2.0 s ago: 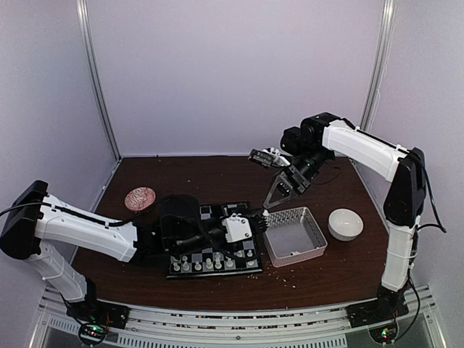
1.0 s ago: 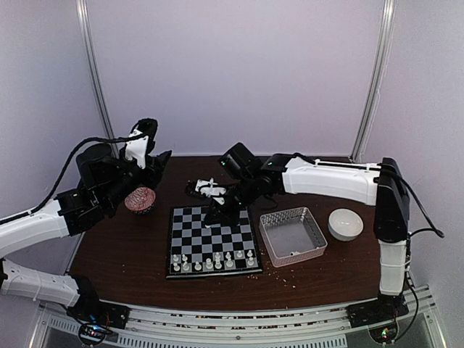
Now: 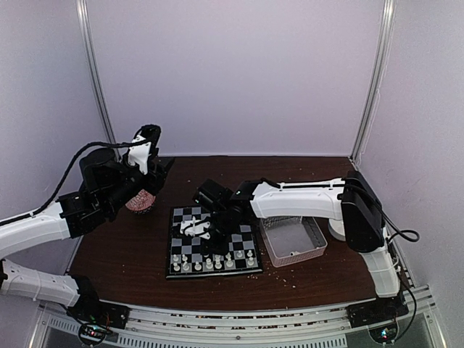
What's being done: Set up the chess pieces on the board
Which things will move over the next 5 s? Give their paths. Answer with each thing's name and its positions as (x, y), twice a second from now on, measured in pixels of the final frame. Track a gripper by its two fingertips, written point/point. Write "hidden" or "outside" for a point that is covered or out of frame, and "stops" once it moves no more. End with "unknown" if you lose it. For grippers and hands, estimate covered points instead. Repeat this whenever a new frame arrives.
white knight: (294, 254) (294, 254) (294, 254) (294, 254) (294, 254) (294, 255) (294, 259) (294, 263) (294, 267) stops
pink perforated basket: (293, 236) (293, 236) (293, 236) (293, 236) (293, 236) (294, 239) (296, 249) (298, 258) (301, 268) stops
robot's left gripper: (159, 151)/(174, 159) (160, 151)/(174, 159) (160, 151)/(174, 159) (164, 155)/(179, 163) (190, 152)/(205, 158) (194, 166)/(208, 172) (194, 167)/(208, 173) (198, 171)/(212, 177) (199, 172)/(213, 178) stops
robot's right gripper: (202, 253)/(202, 252) (204, 256)/(204, 255) (203, 257)/(204, 253) (208, 237)/(209, 229) (293, 238)/(293, 227) (303, 255)/(302, 250) (303, 254)/(303, 253) (305, 275)/(304, 274) (316, 296)/(311, 287) (305, 263)/(304, 253) (297, 263)/(295, 252)

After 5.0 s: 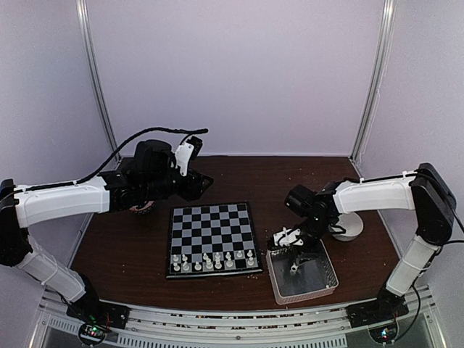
robot's left gripper: (199, 175)/(212, 181) (198, 177)/(211, 183) (196, 177)/(209, 182) (196, 177)/(209, 183) (215, 195)/(224, 208) (270, 217)/(270, 232) (291, 240)/(293, 251) (295, 253)/(295, 264) (290, 260)/(290, 272) (288, 260)/(288, 269) (289, 264)/(289, 269)
robot's right gripper: (297, 265)/(295, 253) (295, 276)/(291, 265) (294, 278)/(289, 267) (292, 271)/(290, 265) (294, 262)/(294, 258) (305, 245)/(306, 239) (326, 216)/(332, 208) stops

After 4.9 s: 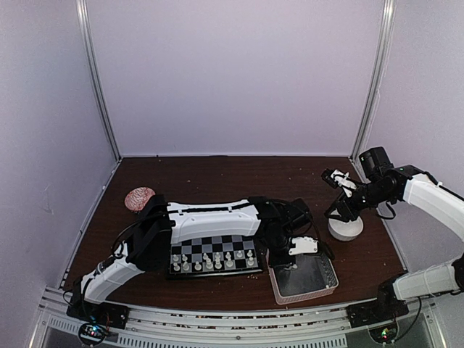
white knight: (291, 267) (288, 259) hidden hidden hidden hidden hidden (265, 220) hidden hidden hidden
robot's left gripper: (289, 263)/(289, 269) (284, 257)/(284, 261) (287, 198)/(288, 202) (289, 197)/(290, 202) (291, 198)/(293, 202) (295, 202)/(297, 207) (293, 200)/(295, 209) (238, 185)/(245, 203) (159, 155)/(173, 165) stops
robot's right gripper: (325, 215)/(331, 207) (327, 212)/(332, 205) (313, 204)/(313, 204) (305, 205)/(301, 209) (302, 202)/(300, 204) (301, 203)/(299, 204) (299, 204)/(299, 204) (284, 206)/(285, 205) (241, 244)/(241, 242) (240, 256)/(240, 254) (244, 260)/(243, 258)

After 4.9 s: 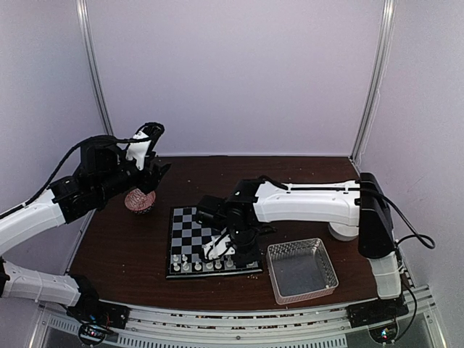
robot's left gripper: (155, 155)/(169, 165) (156, 155)/(170, 165) (158, 156)/(171, 166) (158, 157)/(171, 166) (170, 161)/(184, 172) (184, 170)/(196, 180) (184, 170)/(195, 180) (181, 170)/(193, 180) (180, 172)/(192, 182) (176, 171)/(188, 180) (176, 171)/(188, 180)
robot's right gripper: (244, 259)/(243, 257) (242, 263)/(241, 262) (241, 262)/(241, 260) (242, 263)/(241, 257) (274, 239)/(272, 225) (320, 275)/(319, 272) (310, 291)/(308, 288) (286, 276)/(284, 272) (291, 234)/(291, 222) (291, 244)/(289, 233) (283, 253)/(281, 242)

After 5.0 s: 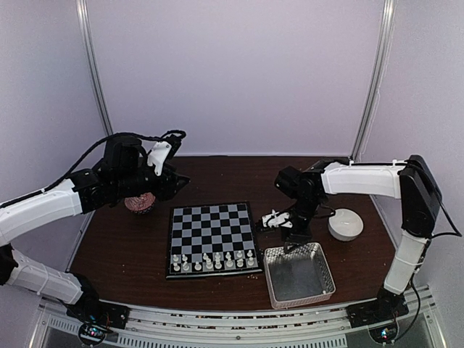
white pawn: (205, 257) (205, 257) (205, 257) (204, 257) (203, 257) (202, 257) (200, 257) (200, 257) (200, 257) (197, 256) (194, 255)
white knight: (240, 262) (240, 262) (240, 263) (239, 263) (238, 263) (236, 264) (234, 265) (234, 265) (234, 265) (231, 265) (227, 265)
white pawn: (324, 292) hidden hidden hidden hidden hidden (265, 292) hidden hidden hidden (261, 254)
pink perforated basket: (299, 276) (303, 263) (305, 254) (299, 248) (293, 245) (291, 258) (289, 270) (290, 270) (290, 270) (289, 264) (287, 258)
robot's left gripper: (176, 171)/(188, 180) (176, 172)/(188, 181) (177, 172)/(189, 181) (175, 177)/(187, 185) (168, 176)/(181, 184) (171, 179)/(183, 187) (167, 179)/(180, 187) (172, 183)/(185, 191) (169, 180)/(182, 188) (166, 186)/(179, 194) (167, 183)/(180, 191)
robot's right gripper: (285, 253)/(283, 241) (293, 240)/(296, 234) (308, 229)/(313, 221) (293, 257)/(293, 253) (287, 213)/(289, 210) (305, 259)/(304, 255) (265, 269)/(264, 264) (284, 276)/(281, 263) (265, 297)/(261, 285) (269, 255)/(271, 245) (278, 247)/(281, 238)

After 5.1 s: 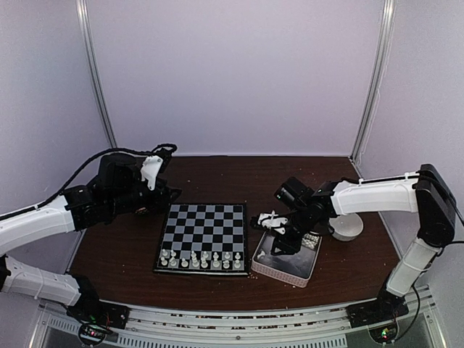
white pawn: (261, 254) (259, 256) (257, 257) (255, 257) (254, 257) hidden hidden (273, 247) (273, 254) hidden hidden
robot's right gripper: (272, 254)/(275, 244) (261, 258)/(262, 248) (263, 264)/(263, 255) (261, 261)/(261, 258) (267, 255)/(268, 248) (254, 262)/(256, 253) (256, 255)/(256, 253) (264, 245)/(267, 238) (268, 251)/(271, 243) (270, 253)/(274, 244) (269, 255)/(272, 247)

